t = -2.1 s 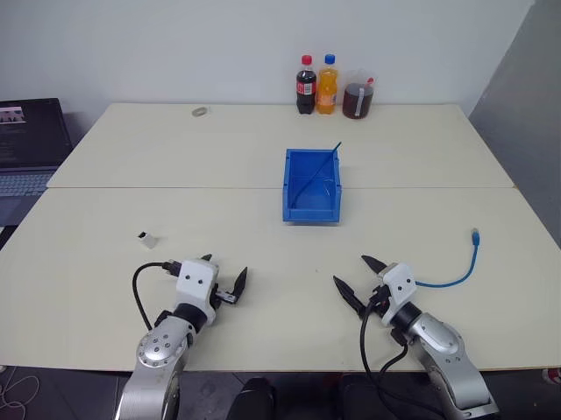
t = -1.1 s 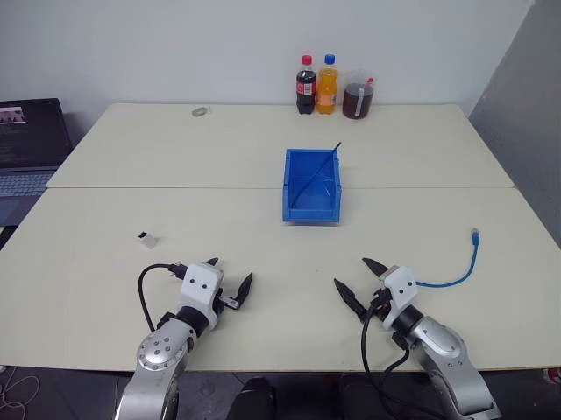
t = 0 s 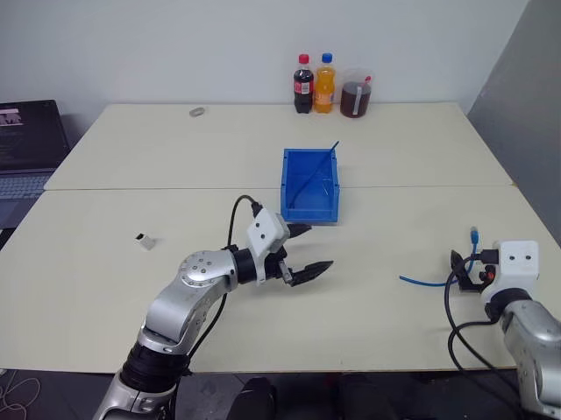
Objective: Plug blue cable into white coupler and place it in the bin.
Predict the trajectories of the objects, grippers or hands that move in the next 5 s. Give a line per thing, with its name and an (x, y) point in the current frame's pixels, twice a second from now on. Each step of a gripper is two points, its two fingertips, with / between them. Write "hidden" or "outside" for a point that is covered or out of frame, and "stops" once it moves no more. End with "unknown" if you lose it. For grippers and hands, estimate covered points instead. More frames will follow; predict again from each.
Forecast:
blue ethernet cable: (453, 272) (459, 275) (456, 280) (406, 286) (348, 288) (343, 285) (339, 283) (341, 280) (349, 275) (353, 268) (351, 255)
left gripper: (312, 228)/(334, 261) (315, 231)/(334, 267) (295, 248)/(314, 282) (258, 270)/(277, 303) (245, 270)/(263, 301) (257, 263)/(273, 295) (269, 259)/(282, 288) (280, 265)/(285, 280) (285, 270)/(289, 277) (287, 265)/(291, 273) (282, 259)/(287, 266)
right gripper: (452, 250)/(496, 248) (462, 249)/(487, 248) (443, 254)/(448, 252) (361, 266)/(362, 263) (310, 280)/(313, 270) (322, 295)/(326, 270) (332, 304)/(339, 268) (340, 296)/(353, 263) (340, 294)/(356, 264) (326, 297)/(342, 270) (299, 287)/(316, 265)

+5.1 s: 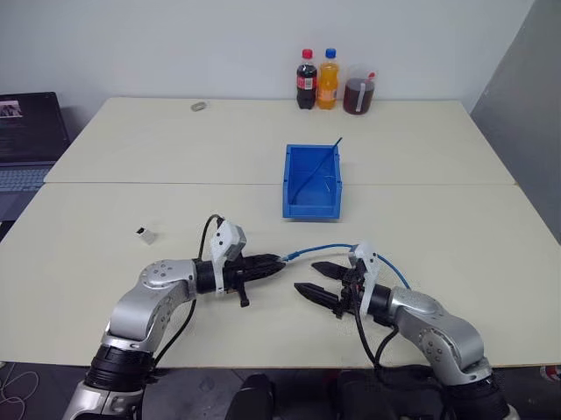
blue ethernet cable: (351, 252) (353, 253) (355, 255) (356, 254) (361, 253) (370, 249) (379, 246) (383, 245) stops
left gripper: (281, 257)/(286, 264) (285, 258)/(290, 266) (286, 260)/(291, 268) (288, 260)/(293, 268) (268, 258)/(280, 264) (215, 257)/(243, 258) (162, 257)/(207, 251) (131, 255)/(179, 242) (125, 254)/(166, 232) (133, 247)/(164, 229) (141, 243)/(156, 232)
right gripper: (294, 284)/(310, 264) (291, 267)/(306, 254) (293, 259)/(302, 252) (298, 257)/(301, 254) (302, 256)/(306, 252) (311, 252)/(314, 249) (319, 249)/(323, 246) (324, 248)/(327, 244) stops

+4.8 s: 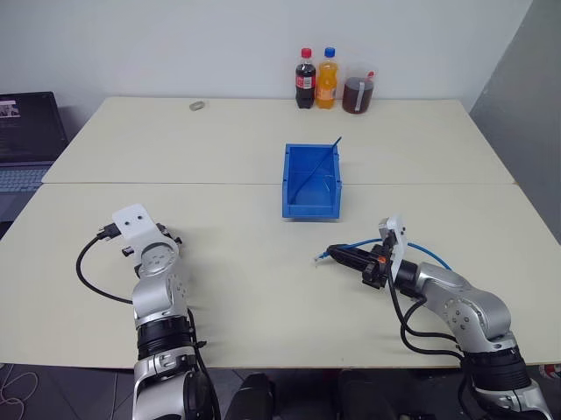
blue ethernet cable: (385, 246) (388, 249) (400, 258) (408, 263) (371, 249) (352, 253) (347, 250) (343, 247) (339, 244) (334, 248) (332, 251)
white coupler: hidden hidden (238, 240) (277, 274) (280, 279) (280, 278) (280, 279) (280, 280) (280, 281) (278, 285) (277, 287)
left gripper: (139, 244)/(158, 231) (160, 239)/(172, 234) (243, 236)/(252, 242) (288, 272)/(288, 285) (292, 277)/(291, 291) (291, 277)/(291, 291) (291, 278)/(291, 291) (291, 279)/(291, 292) (291, 280)/(291, 293) (289, 283)/(289, 295) (288, 283)/(288, 297)
right gripper: (326, 250)/(329, 247) (328, 252)/(331, 248) (336, 261)/(339, 257) (337, 268)/(340, 262) (302, 260)/(304, 253) (286, 272)/(288, 264) (284, 272)/(286, 265) (281, 274)/(283, 267) (279, 276)/(280, 269) (275, 279)/(276, 272) (273, 281)/(274, 273)

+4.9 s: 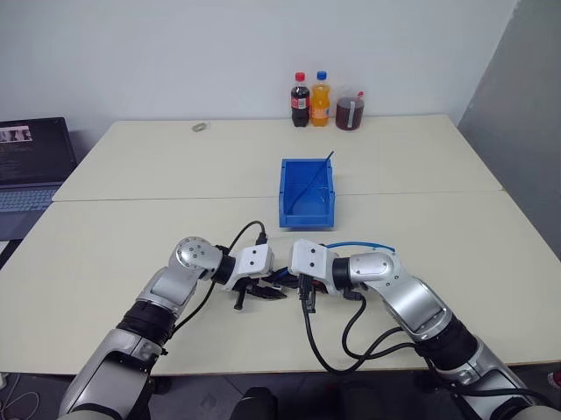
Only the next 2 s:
blue ethernet cable: (332, 250) (333, 253) (355, 222) (343, 181) (323, 137)
white coupler: (277, 286) (278, 289) (291, 257) (298, 224) (303, 189)
left gripper: (288, 283)/(288, 297) (288, 283)/(289, 299) (270, 254)/(276, 281) (263, 236)/(271, 265) (258, 221)/(268, 249)
right gripper: (273, 281)/(274, 273) (273, 283)/(274, 275) (297, 243)/(299, 237) (306, 207)/(309, 199) (309, 171)/(316, 162)

